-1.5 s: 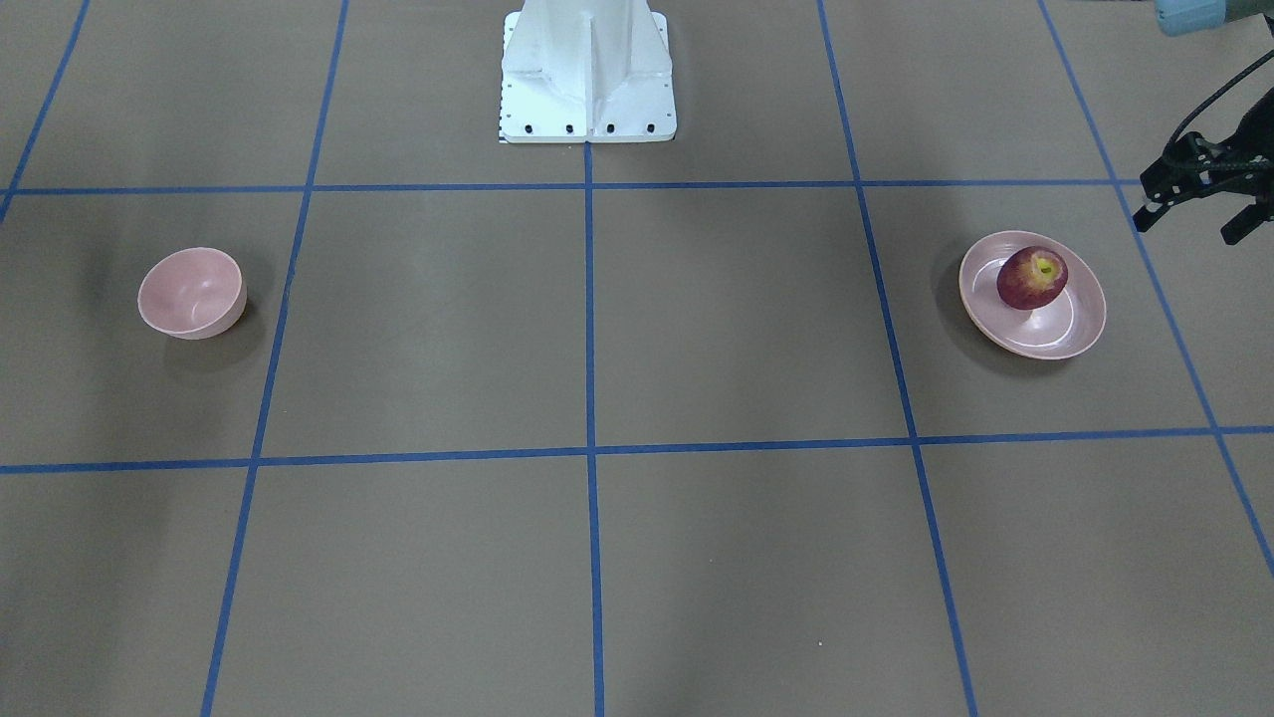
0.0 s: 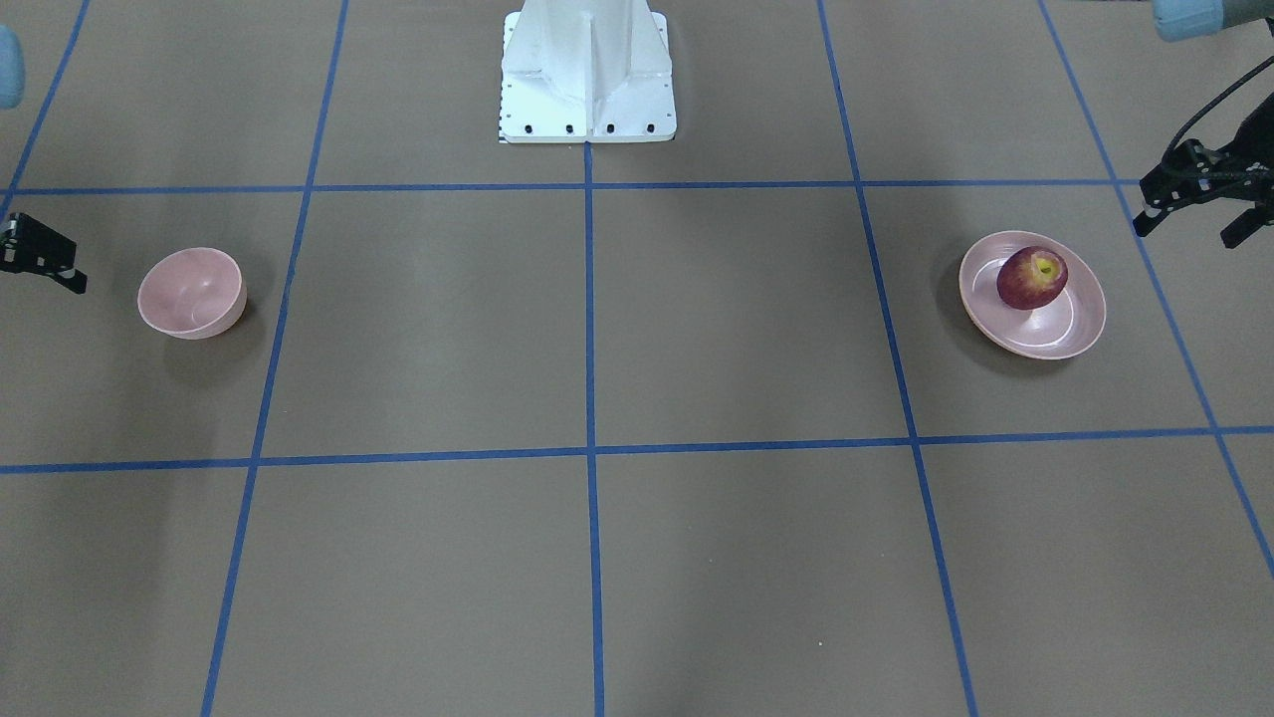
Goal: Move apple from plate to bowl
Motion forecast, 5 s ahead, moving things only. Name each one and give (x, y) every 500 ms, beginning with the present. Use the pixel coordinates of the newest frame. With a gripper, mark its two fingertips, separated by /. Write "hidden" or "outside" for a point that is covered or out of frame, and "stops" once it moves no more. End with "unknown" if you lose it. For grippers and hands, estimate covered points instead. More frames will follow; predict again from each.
small pink bowl: (191, 293) (191, 293) (191, 293) (190, 292) (194, 294) (297, 342) (401, 391) (477, 405) (547, 410) (596, 414) (594, 412)
robot's right gripper: (81, 287)/outside (142, 293)/(69, 306) (163, 284)/(98, 298) (180, 288)/(117, 302) (166, 298)/(148, 302) (189, 303)/(186, 304) (352, 376)/(349, 376) (492, 421)/(489, 421) (546, 414)/(542, 414) (561, 401)/(558, 400) (560, 398)/(557, 397)

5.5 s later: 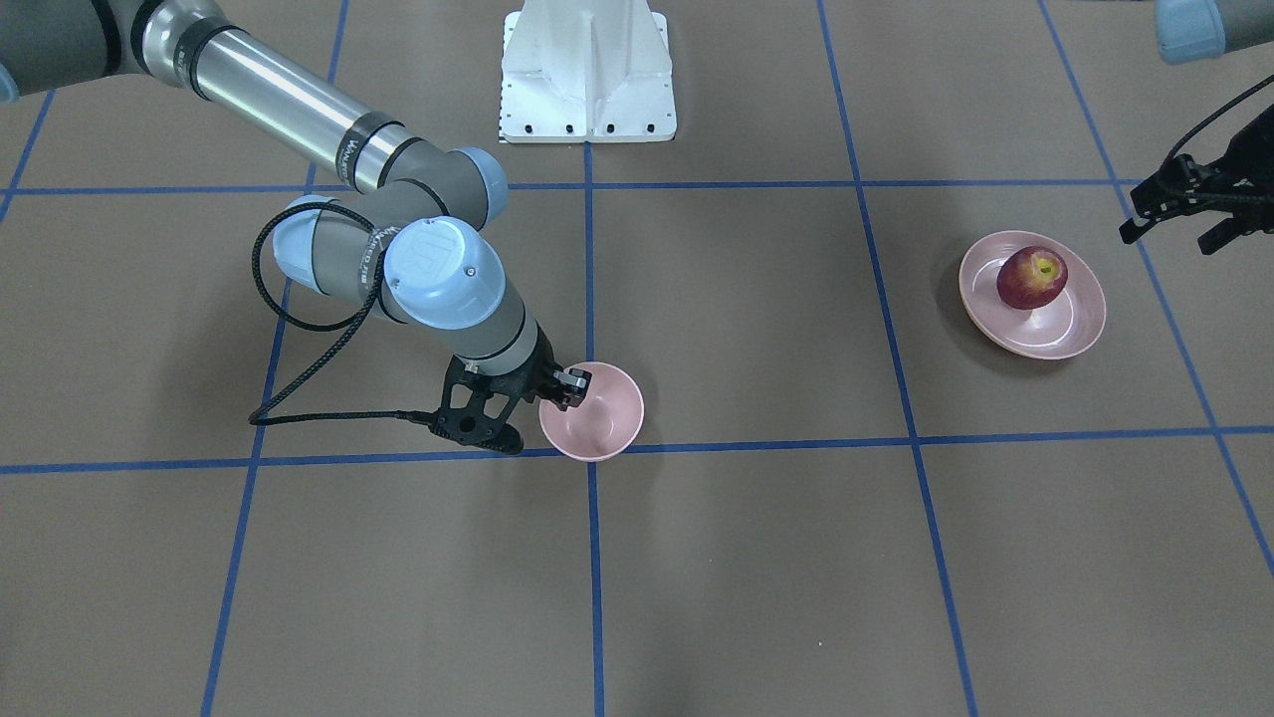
red apple: (1031, 277) (1031, 277) (1031, 277) (1025, 277) (993, 281) (961, 284) (919, 291) (785, 340) (652, 389) (599, 412) (610, 414)
robot's left gripper: (1200, 249)/(1126, 238) (1159, 258)/(1086, 253) (1095, 276)/(1033, 273) (1072, 278)/(1012, 274) (1059, 279)/(1001, 276) (1035, 281)/(985, 277) (949, 288)/(896, 285) (781, 325)/(720, 328) (640, 394)/(575, 403) (622, 395)/(560, 402) (630, 392)/(558, 401)
robot's right gripper: (561, 401)/(532, 395) (360, 383)/(293, 373) (163, 345)/(95, 348) (135, 337)/(67, 342) (135, 340)/(67, 344) (134, 344)/(65, 347) stops

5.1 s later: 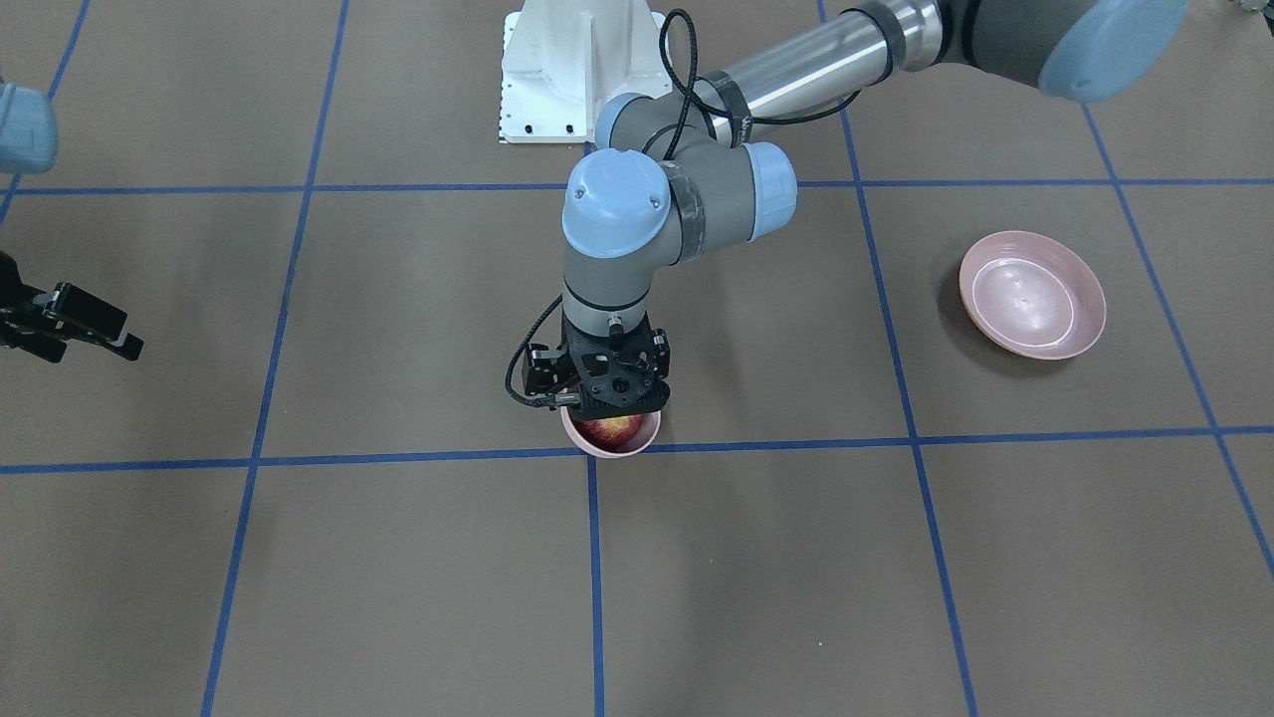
robot's left gripper: (631, 392)/(557, 400) (669, 371)/(594, 377) (909, 319)/(835, 310) (1180, 296)/(1098, 276) (1236, 297)/(1155, 277) (1227, 293)/(1148, 274) stops
robot's right gripper: (137, 352)/(66, 355) (136, 354)/(65, 357) (117, 351)/(45, 357) (47, 355)/outside (22, 352)/outside (23, 350)/outside (27, 355)/outside (31, 356)/outside (41, 357)/outside (39, 358)/outside (23, 363)/outside

